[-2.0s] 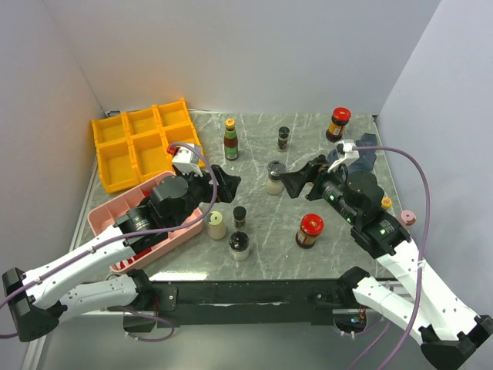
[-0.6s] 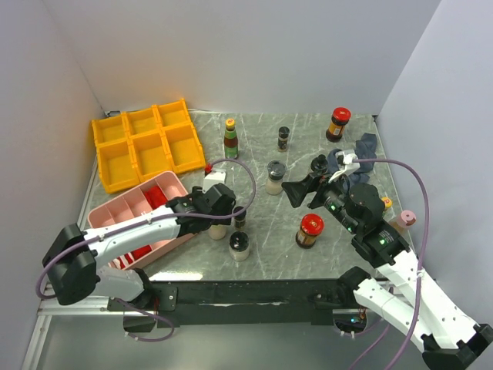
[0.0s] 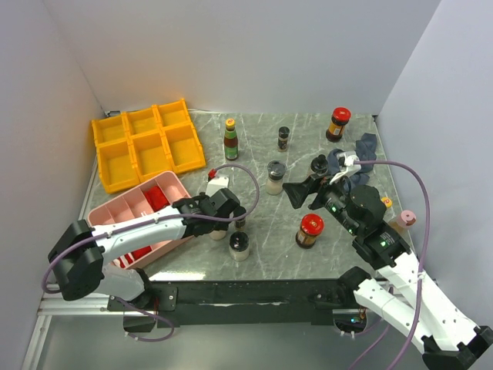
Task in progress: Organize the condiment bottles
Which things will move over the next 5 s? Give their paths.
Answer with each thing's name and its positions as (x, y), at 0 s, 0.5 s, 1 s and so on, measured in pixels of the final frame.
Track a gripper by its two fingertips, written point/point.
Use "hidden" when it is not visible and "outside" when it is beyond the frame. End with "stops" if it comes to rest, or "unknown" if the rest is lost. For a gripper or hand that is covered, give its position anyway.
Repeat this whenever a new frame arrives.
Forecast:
yellow-capped shaker bottle: (216, 225) hidden hidden hidden hidden hidden hidden hidden (175, 109) stops
robot's left gripper: (210, 218)/(222, 220) (205, 192)/(219, 192) (158, 125)/(172, 120) (156, 98)/(168, 93) (162, 105)/(173, 101) (168, 110)/(178, 108) (169, 111)/(182, 109) (167, 109)/(186, 106) (158, 90)/(183, 83) (207, 165)/(234, 170) (229, 203)/(255, 216)
robot's right gripper: (284, 183)/(307, 178) (285, 183)/(307, 179) (287, 184)/(310, 180) (285, 186)/(307, 181) (280, 187)/(302, 183) (279, 187)/(301, 183) (279, 188)/(301, 184) (280, 187)/(302, 183) (279, 188)/(301, 185) (280, 191)/(302, 189) (284, 189)/(307, 187)

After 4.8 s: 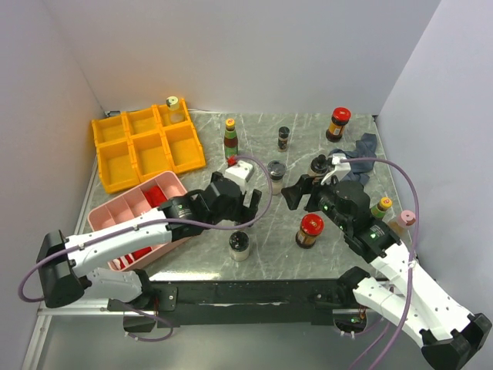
black-capped white powder bottle: (239, 246) (239, 246) hidden hidden hidden hidden hidden hidden (182, 135) stops
robot's left gripper: (230, 197)/(256, 209) (225, 223)/(250, 236) (229, 238)/(251, 251) (229, 240)/(246, 249) (204, 230)/(223, 236) (189, 191)/(209, 192) (161, 141)/(178, 135) (173, 144)/(189, 140) (175, 134)/(191, 131) (170, 134)/(193, 129) (162, 131)/(186, 121)

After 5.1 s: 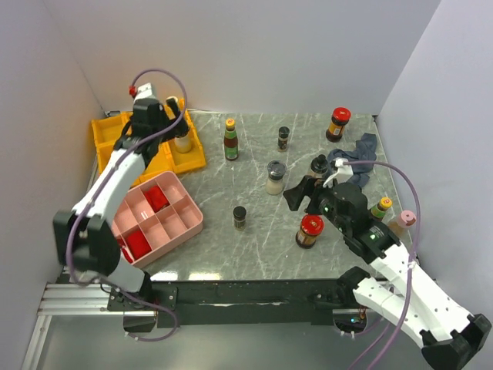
black-capped brown spice bottle: (317, 170) hidden (317, 170) (317, 170) (317, 169) (317, 167) (302, 170) (276, 210) (251, 243) (246, 251) (246, 251)
robot's left gripper: (162, 133)/(186, 123) (196, 167)/(219, 168) (216, 184)/(238, 190) (213, 187)/(235, 193) (205, 186)/(228, 193) (202, 185)/(226, 192) (198, 183)/(222, 187) (187, 182)/(212, 183) (175, 187)/(201, 187) (169, 190)/(196, 189) (189, 194)/(216, 196)
robot's right gripper: (285, 192)/(308, 193) (296, 170)/(323, 177) (307, 161)/(331, 169) (304, 160)/(328, 166) (306, 162)/(328, 167) (309, 158)/(328, 162) (297, 159)/(318, 162) (270, 201)/(291, 198) (241, 238)/(260, 230) (229, 248)/(254, 237) (237, 228)/(265, 219)

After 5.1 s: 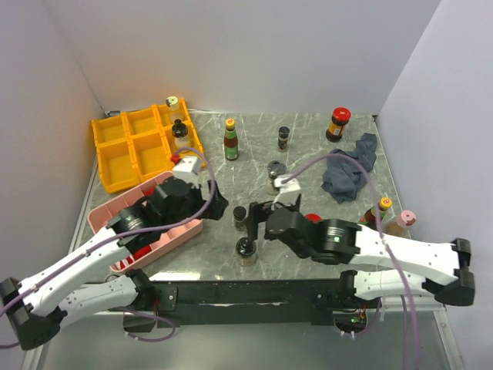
black-capped brown spice bottle: (246, 251) (246, 251) hidden hidden hidden hidden (182, 142) (184, 144) (184, 147) stops
robot's left gripper: (201, 198)/(227, 202) (239, 227)/(262, 243) (240, 237)/(262, 254) (238, 244)/(250, 253) (213, 228)/(231, 234) (184, 170)/(202, 168) (170, 144)/(186, 141) (175, 140)/(191, 138) (175, 146)/(190, 144) (174, 145)/(192, 142) (174, 134)/(198, 129)
robot's right gripper: (246, 220)/(274, 213) (281, 209)/(307, 208) (283, 206)/(309, 206) (280, 206)/(306, 206) (274, 208)/(300, 207) (268, 212)/(294, 209) (270, 212)/(295, 209) (271, 212)/(296, 208) (269, 213)/(295, 209) stops

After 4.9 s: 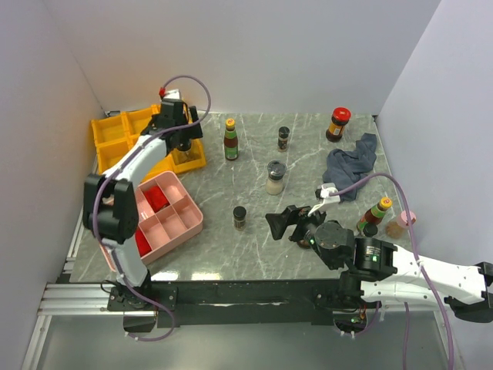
small black-lidded spice jar: (240, 217) (240, 217) (240, 217) hidden hidden hidden hidden hidden hidden hidden (153, 143)
robot's left gripper: (173, 137)/(198, 132) (205, 162)/(230, 163) (226, 200)/(248, 208) (232, 213)/(250, 222) (234, 213)/(243, 217) (230, 192)/(241, 195) (181, 150)/(194, 147) (136, 134)/(147, 128) (145, 141)/(154, 135) (147, 142)/(158, 135) (147, 144)/(160, 138)
robot's right gripper: (267, 214)/(292, 210) (263, 217)/(288, 211) (273, 214)/(298, 211) (275, 215)/(300, 212) (275, 215)/(300, 212) (276, 216)/(301, 213) (283, 216)/(307, 214) stops

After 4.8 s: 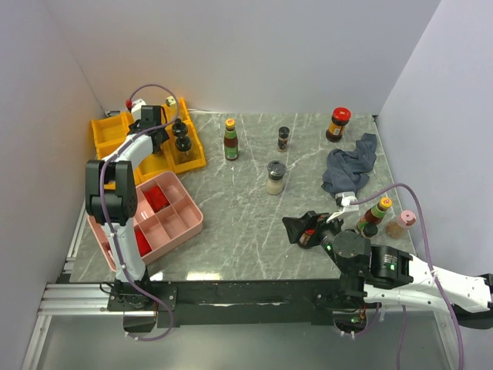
red-lidded sauce jar: (309, 230) (309, 230) (309, 230) (309, 230) (285, 229) (260, 228) (250, 227) (250, 227) (250, 227) hidden hidden
robot's left gripper: (147, 144)/(160, 138) (141, 141)/(162, 129) (154, 139)/(178, 128) (186, 171)/(212, 168) (180, 183)/(207, 180) (169, 183)/(196, 178) (175, 184)/(203, 181) (223, 203)/(248, 214) (238, 217)/(261, 233) (243, 218)/(260, 231) (231, 212)/(249, 222)
robot's right gripper: (283, 218)/(307, 215) (284, 217)/(308, 216) (289, 211)/(317, 214) (294, 211)/(320, 216) (288, 221)/(308, 222) (246, 218)/(266, 215) (242, 211)/(268, 208) (284, 201)/(310, 203) (290, 199)/(315, 202) (289, 200)/(314, 203) (288, 204)/(313, 206)

